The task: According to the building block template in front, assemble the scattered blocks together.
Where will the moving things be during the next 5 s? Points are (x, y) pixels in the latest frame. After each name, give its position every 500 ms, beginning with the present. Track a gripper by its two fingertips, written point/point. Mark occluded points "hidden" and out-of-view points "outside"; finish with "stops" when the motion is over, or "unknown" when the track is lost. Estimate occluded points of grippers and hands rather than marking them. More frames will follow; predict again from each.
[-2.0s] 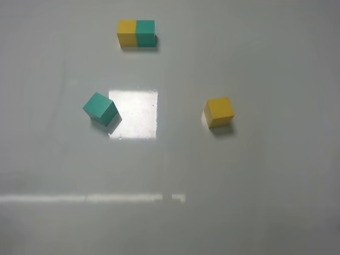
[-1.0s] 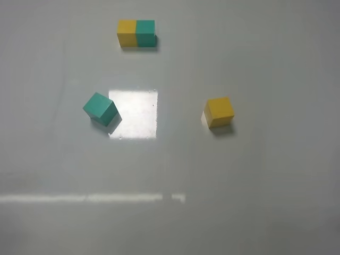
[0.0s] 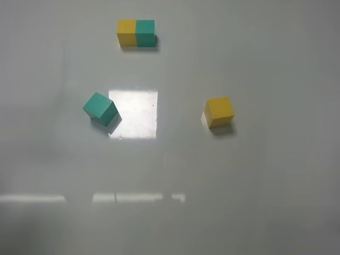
black robot gripper: outside outside (129, 102)/(125, 54) (182, 110)/(177, 63) (217, 121)/(210, 74) (222, 124)/(215, 80) (222, 121)/(215, 80) (228, 123)/(220, 83) (231, 125)/(222, 86) (232, 129)/(223, 92) (232, 129)/(223, 95)

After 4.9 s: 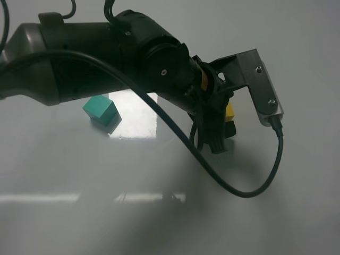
yellow cube: (219, 112) (220, 111) (215, 101) (163, 54) (101, 23) (64, 40) (59, 79) (70, 89) (80, 100) (82, 105) (83, 106)
teal cube: (100, 109) (100, 109) (100, 109) (100, 109) (100, 109) (100, 109) (100, 109) (101, 109) (102, 111) (105, 113) (106, 114)
black robot gripper: (232, 131)/(223, 94) (229, 121)/(223, 100) (224, 111)/(218, 90) (168, 69)/(166, 43) (109, 40)/(107, 10) (73, 54)/(74, 26) (64, 93)/(70, 67) (73, 103)/(83, 77) (82, 112)/(94, 87) (83, 119)/(94, 92) (83, 120)/(94, 93)

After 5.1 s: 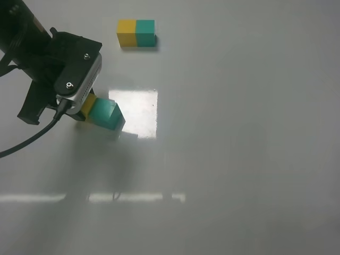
yellow cube: (83, 106) (85, 107) (85, 108) (85, 108) (85, 108) (86, 108) (88, 106) (97, 91) (102, 93) (106, 95) (110, 98)
teal cube: (106, 114) (106, 114) (106, 114) (106, 114) (106, 114) (107, 113) (108, 111) (119, 96) (123, 96) (128, 97) (132, 98)
black robot gripper: (83, 120)/(94, 93) (87, 117)/(98, 91) (87, 118)/(97, 93) (87, 121)/(98, 94) (91, 122)/(101, 95) (100, 127)/(110, 97) (106, 126)/(113, 98) (116, 111)/(123, 83) (120, 110)/(125, 82) (125, 110)/(128, 82) (129, 110)/(130, 82)

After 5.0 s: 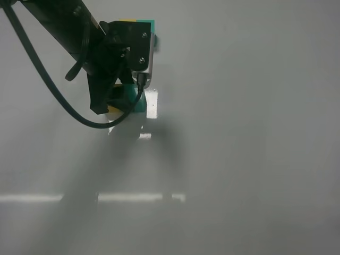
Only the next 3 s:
black robot gripper: (129, 110)/(130, 82) (126, 107)/(126, 69) (46, 35)/(48, 0) outside outside outside outside

